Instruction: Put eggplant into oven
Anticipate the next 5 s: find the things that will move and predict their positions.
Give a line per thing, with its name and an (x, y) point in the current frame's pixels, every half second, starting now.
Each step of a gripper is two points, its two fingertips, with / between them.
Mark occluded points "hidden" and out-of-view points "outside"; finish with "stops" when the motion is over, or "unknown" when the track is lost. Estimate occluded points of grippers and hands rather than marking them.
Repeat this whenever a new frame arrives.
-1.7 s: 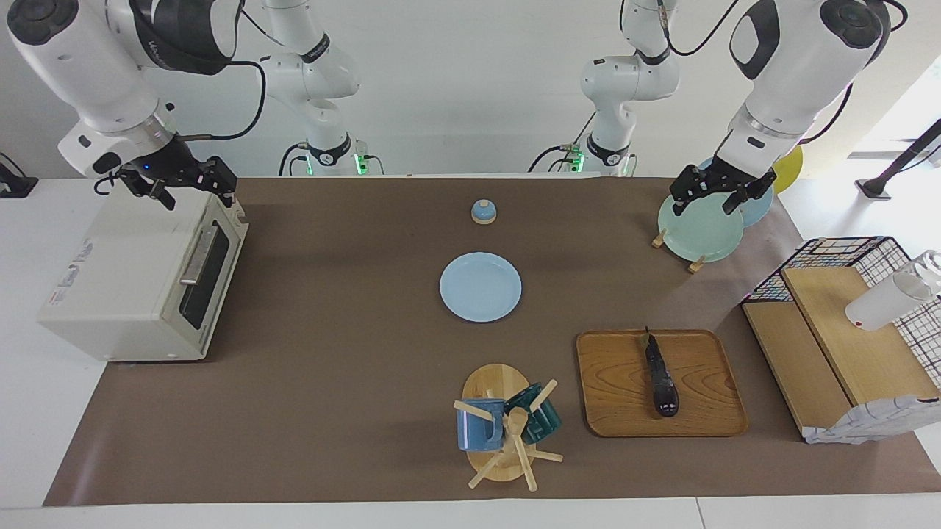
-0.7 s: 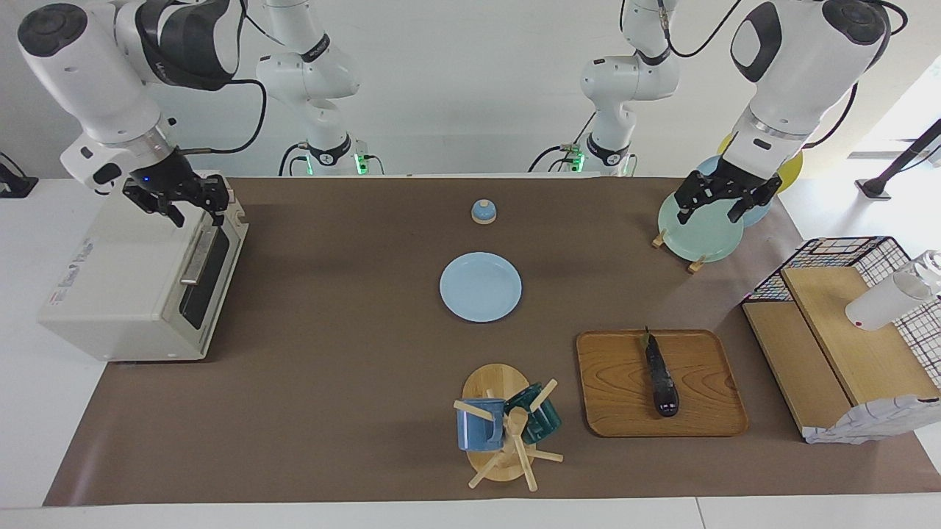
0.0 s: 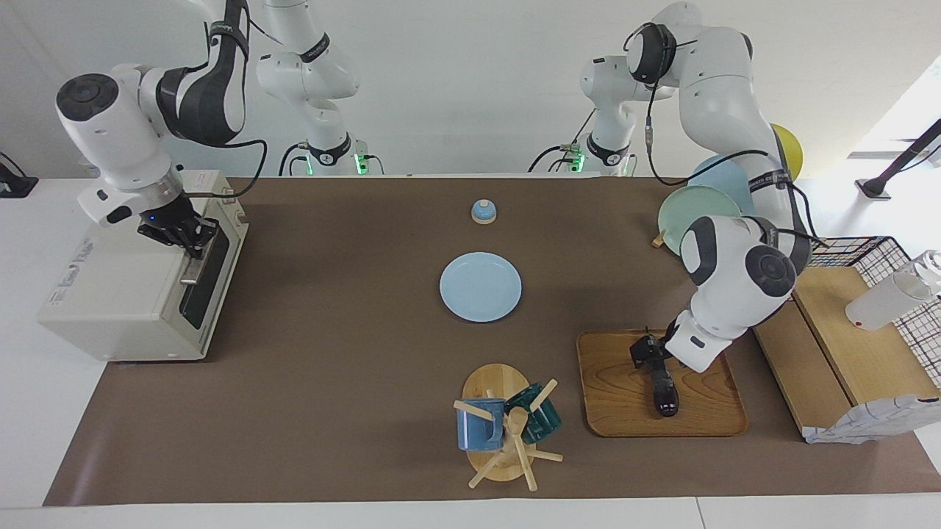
dark purple eggplant: (662, 376) (662, 376) (662, 375) (662, 372) (639, 313) (521, 279) (485, 280) stops
oven door with glass window: (209, 278) (212, 278) (233, 285) (255, 293) stops
robot's left gripper: (640, 367)/(682, 366) (646, 382)/(690, 382) (643, 386)/(684, 386) (656, 383)/(674, 383) (630, 324)/(648, 323) (499, 289)/(517, 288) (476, 292)/(492, 292) (475, 291)/(510, 291) (582, 270)/(626, 271) (678, 244)/(724, 245) (677, 214)/(724, 216)
robot's right gripper: (196, 255)/(197, 255) (210, 260)/(210, 260) (285, 292)/(285, 292) (294, 300)/(294, 300) (314, 296)/(315, 296) (296, 284)/(312, 285) (274, 259)/(317, 259) (288, 259)/(332, 256) (398, 258)/(442, 254) (507, 277)/(547, 275) (505, 285)/(533, 282)

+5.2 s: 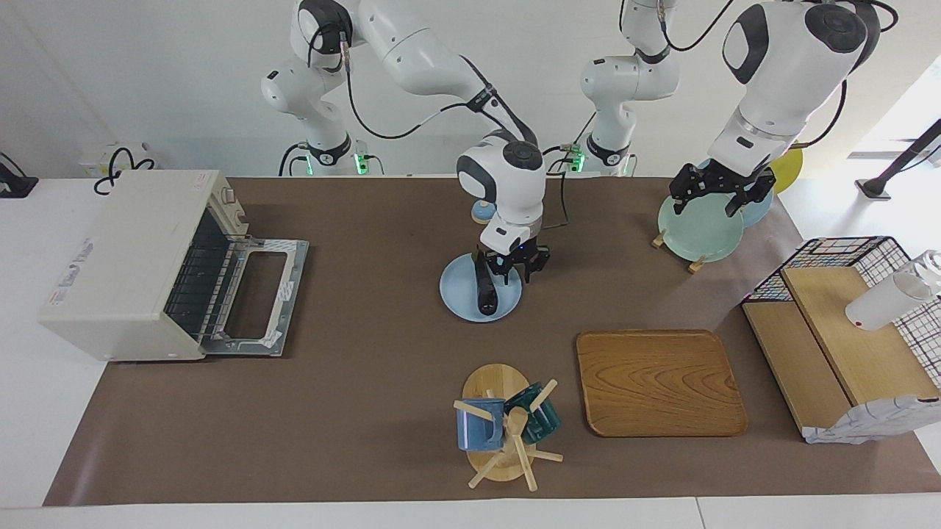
dark purple eggplant: (485, 285) (481, 282) (425, 285) (303, 287) (224, 291) (205, 291) (217, 284) (222, 281) (222, 281) (220, 279) (197, 279)
light blue plate: (481, 287) (478, 285) (433, 282) (311, 283) (231, 285) (206, 287) (207, 287) (207, 287) (207, 287) (205, 287) (180, 285)
oven door with glass window: (257, 297) (257, 297) (257, 297) (257, 297) (257, 297) (257, 297) (257, 297) (257, 297) (257, 297) (255, 294) (216, 278)
robot's right gripper: (507, 284)/(527, 282) (515, 282)/(517, 282) (473, 274)/(475, 274) (338, 276)/(340, 276) (273, 275)/(274, 274) (241, 275)/(244, 274) (256, 281)/(280, 277) (310, 304)/(310, 304) (306, 302)/(307, 302) (298, 297)/(298, 297) (220, 262)/(220, 262)

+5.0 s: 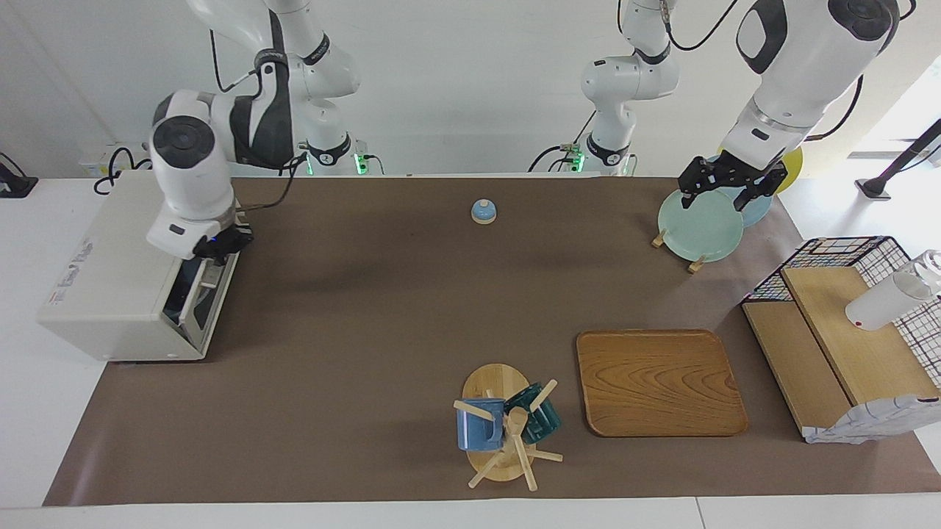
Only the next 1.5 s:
robot's right gripper: (214, 261)/(215, 261) (209, 255)/(229, 251) (196, 212)/(248, 205) (205, 216)/(257, 208)

